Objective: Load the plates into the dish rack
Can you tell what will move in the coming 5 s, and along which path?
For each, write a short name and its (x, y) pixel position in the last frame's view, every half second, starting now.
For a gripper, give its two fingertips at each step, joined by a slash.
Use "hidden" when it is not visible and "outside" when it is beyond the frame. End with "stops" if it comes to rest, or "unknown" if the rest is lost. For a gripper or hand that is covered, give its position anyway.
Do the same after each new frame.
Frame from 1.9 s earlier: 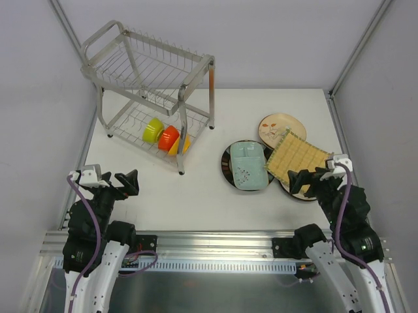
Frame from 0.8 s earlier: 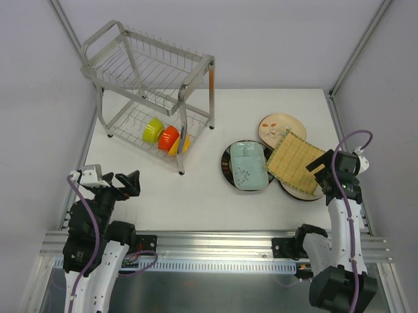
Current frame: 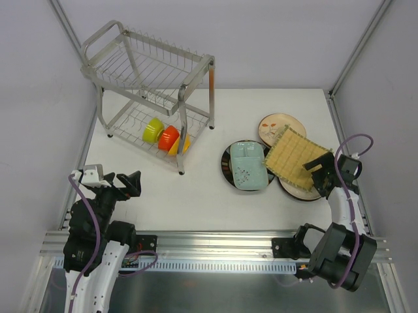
square woven bamboo plate: (297, 158) (294, 154) (294, 153) (295, 153) (295, 153) (296, 153) (297, 147) (290, 135) (277, 124) (246, 142) (236, 154)
robot's left gripper: (114, 172)/(139, 171) (114, 172)/(139, 171) (114, 172)/(139, 171) (114, 172)/(139, 171) (115, 172)/(140, 170) (116, 172)/(141, 170) (118, 171)/(143, 170) (130, 162)/(153, 162) (151, 159)/(168, 156) (171, 163)/(185, 161) (190, 165)/(205, 163)
robot's right gripper: (304, 165)/(314, 183) (300, 163)/(308, 178) (300, 164)/(306, 177) (297, 170)/(301, 183) (293, 168)/(295, 181) (295, 175)/(295, 178) (300, 169)/(300, 172) (308, 150)/(308, 151) (293, 140)/(293, 142) (270, 156)/(270, 158) (262, 166)/(262, 167)

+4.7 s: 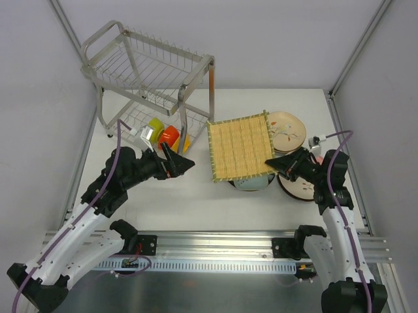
square woven bamboo plate: (241, 147) (233, 157) (230, 160) (229, 160) (230, 162) (219, 164) (213, 138) (213, 68) (169, 30) (118, 2) (105, 2)
robot's left gripper: (179, 164)/(194, 162) (196, 166)/(210, 164) (203, 165)/(211, 164) (208, 164)/(212, 163) (210, 163)/(211, 163) (201, 162)/(203, 163) (196, 126)/(197, 127) (195, 53)/(197, 54) (142, 2)/(144, 3) outside outside
robot's right gripper: (266, 161)/(267, 162) (259, 170)/(259, 171) (258, 172)/(258, 173) (257, 173)/(257, 173) (257, 175)/(257, 176) (258, 173)/(265, 176) (263, 164)/(275, 165) (265, 161)/(279, 162) (262, 160)/(276, 161) (259, 159)/(273, 160) (257, 158)/(270, 159)

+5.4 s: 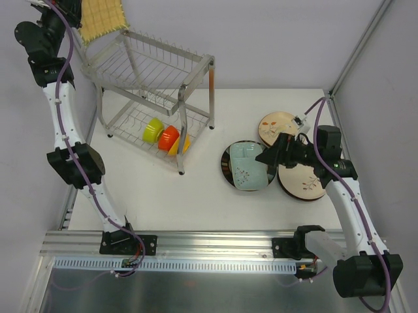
square woven bamboo plate: (100, 2) (105, 7) (108, 12) (109, 16) (108, 20) (106, 24) (106, 27) stops
robot's left gripper: outside outside (92, 8)/(93, 9) (94, 10)/(95, 11) (92, 17)/(94, 18) (91, 25)/(93, 26) (91, 29)/(93, 30) (90, 32)/(91, 32) stops

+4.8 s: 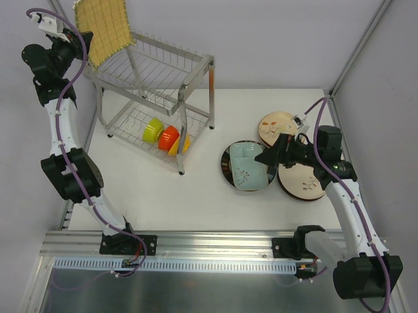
robot's left gripper: (88, 30)/(90, 31) (87, 30)/(89, 31) (87, 30)/(89, 30) (86, 32)/(88, 33) (82, 37)/(86, 38) (69, 38)/(92, 42) (61, 41)/(90, 43) (82, 84)/(106, 78) (131, 138)/(151, 137) (140, 161)/(159, 160) (139, 161)/(159, 160)
robot's right gripper: (256, 158)/(267, 157) (256, 158)/(267, 157) (256, 157)/(268, 156) (256, 158)/(267, 156) (256, 158)/(267, 156) (256, 158)/(268, 156) (258, 158)/(271, 155) (261, 157)/(278, 159) (262, 156)/(278, 163) (257, 158)/(271, 164) (255, 159)/(265, 163)

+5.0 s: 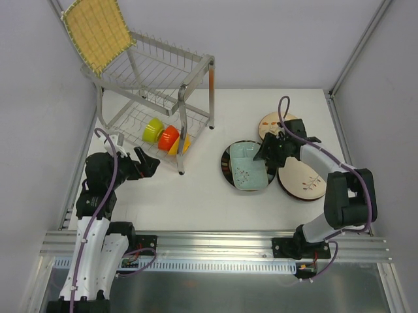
pale green divided plate: (249, 166) (248, 166) (245, 165) (244, 163) (247, 151) (259, 140) (264, 136) (267, 135) (267, 134) (268, 133) (265, 138)
robot's left gripper: (139, 161)/(159, 160) (140, 161)/(160, 160) (148, 164)/(165, 163) (159, 168)/(174, 167) (181, 163)/(198, 162) (209, 154)/(229, 154) (232, 146)/(252, 148) (242, 144)/(258, 143) (247, 143)/(258, 142) (250, 142)/(254, 141) (247, 139)/(251, 139)
robot's right gripper: (254, 159)/(265, 164) (254, 162)/(262, 166) (254, 161)/(255, 161) (256, 161)/(257, 161) (260, 149)/(261, 149) (270, 145)/(271, 145) (275, 143)/(275, 144) (276, 142)/(276, 143) (277, 142)/(277, 143) (277, 141)/(277, 142) (271, 147)/(271, 151)

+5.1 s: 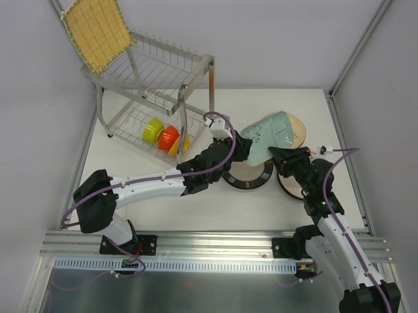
pale green divided plate: (265, 138) (254, 140) (259, 131) (266, 99) (250, 57) (189, 30) (120, 18) (113, 14) (116, 14) (119, 17) (119, 21)
robot's left gripper: (247, 139)/(251, 139) (238, 138)/(241, 139) (240, 126)/(244, 127) (243, 90)/(247, 92) (224, 49)/(228, 50) (158, 23)/(163, 23) (90, 14)/(96, 13) (89, 14)/(94, 14) (94, 9)/(99, 10) (98, 13)/(103, 14) (97, 15)/(102, 16)
robot's right gripper: (270, 147)/(270, 152) (266, 145)/(269, 157) (272, 152)/(286, 160) (279, 162)/(298, 166) (279, 162)/(298, 166) (275, 163)/(294, 167) (271, 160)/(289, 164) (268, 160)/(286, 163) stops

